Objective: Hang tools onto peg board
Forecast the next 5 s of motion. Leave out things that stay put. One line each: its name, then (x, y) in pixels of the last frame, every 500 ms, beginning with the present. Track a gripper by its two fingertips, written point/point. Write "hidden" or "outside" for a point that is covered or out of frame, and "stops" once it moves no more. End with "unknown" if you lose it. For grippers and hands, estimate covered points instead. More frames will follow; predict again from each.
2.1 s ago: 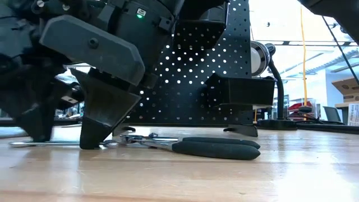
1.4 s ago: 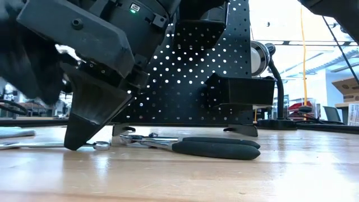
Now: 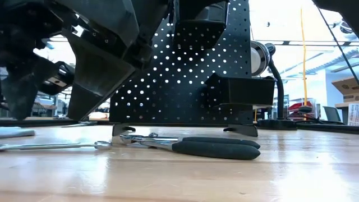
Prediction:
silver combination wrench: (50, 146) (51, 146) (51, 146) (47, 145) (44, 145) (44, 144) (44, 143) (44, 142) (45, 141) (44, 140) (42, 139)
left gripper: (0, 117)/(20, 120) (10, 134)/(23, 134) (16, 139)/(26, 139) (7, 101)/(30, 110) (1, 70)/(35, 86) (4, 70)/(42, 84) (3, 82)/(36, 94) (2, 103)/(26, 109) (1, 124)/(17, 125) (0, 141)/(9, 139) (1, 145)/(12, 143)
right gripper: (73, 120)/(83, 119) (66, 140)/(76, 132) (60, 155)/(69, 143) (57, 153)/(64, 144) (55, 150)/(61, 146) (57, 148)/(64, 146) (57, 146)/(62, 144) (58, 144)/(63, 141) (59, 141)/(65, 139) (59, 139)/(65, 137) (54, 136)/(60, 135)

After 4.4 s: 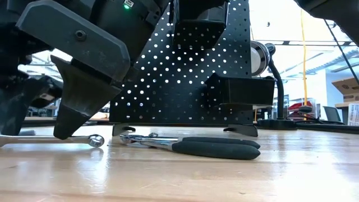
silver combination wrench: (45, 140) (42, 139) (39, 139) (48, 138) (57, 137) (58, 136) (59, 136) (59, 133) (56, 129) stops
left gripper: (0, 140)/(9, 138) (1, 144)/(11, 142) (1, 148)/(13, 146) (13, 148)/(24, 146) (24, 147)/(35, 146) (25, 147)/(36, 146) (25, 147)/(37, 146) (24, 145)/(35, 144) (19, 143)/(31, 142) (15, 141)/(28, 140) (7, 139)/(22, 139)
right gripper: (60, 139)/(66, 137) (55, 137)/(61, 135) (50, 134)/(56, 133) (31, 131)/(50, 127) (21, 124)/(47, 118) (38, 107)/(67, 93) (36, 124)/(55, 119) (33, 144)/(49, 131) (27, 139)/(44, 127) (28, 135)/(41, 125) (29, 135)/(38, 128)

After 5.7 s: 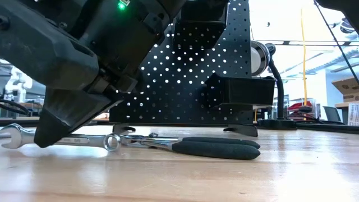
silver combination wrench: (60, 139) (50, 117) (40, 95) hidden hidden hidden hidden hidden hidden hidden hidden
left gripper: outside outside outside outside outside (69, 28)/(67, 30) (71, 33)/(69, 36) stops
right gripper: (41, 148)/(47, 142) (32, 123)/(38, 119) (22, 98)/(29, 95) outside outside outside outside outside outside outside outside

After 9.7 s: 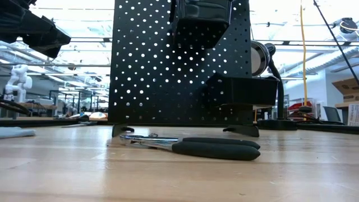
left gripper: (71, 38)/(68, 41) (71, 38)/(68, 41) (71, 38)/(68, 41) (71, 38)/(68, 41) (71, 38)/(68, 41) (71, 38)/(68, 41) (71, 38)/(68, 41) (71, 38)/(68, 41) (71, 38)/(68, 41) (72, 39)/(70, 41) (78, 41)/(76, 44)

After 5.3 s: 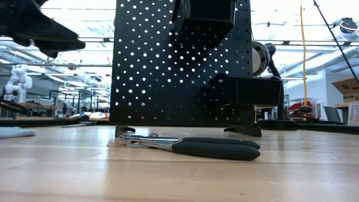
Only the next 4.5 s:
left gripper: (85, 44)/(83, 46) (96, 46)/(94, 49) (107, 49)/(105, 51) (115, 53)/(113, 56) (121, 68)/(119, 71) (122, 62)/(120, 64) (121, 49)/(119, 52) (113, 24)/(109, 20) (108, 10)/(103, 1) outside
right gripper: outside outside (149, 67)/(175, 67) (149, 68)/(175, 68) (150, 68)/(175, 68) (150, 73)/(174, 72) (149, 78)/(173, 76) (149, 35)/(166, 34) (148, 8)/(163, 8) outside

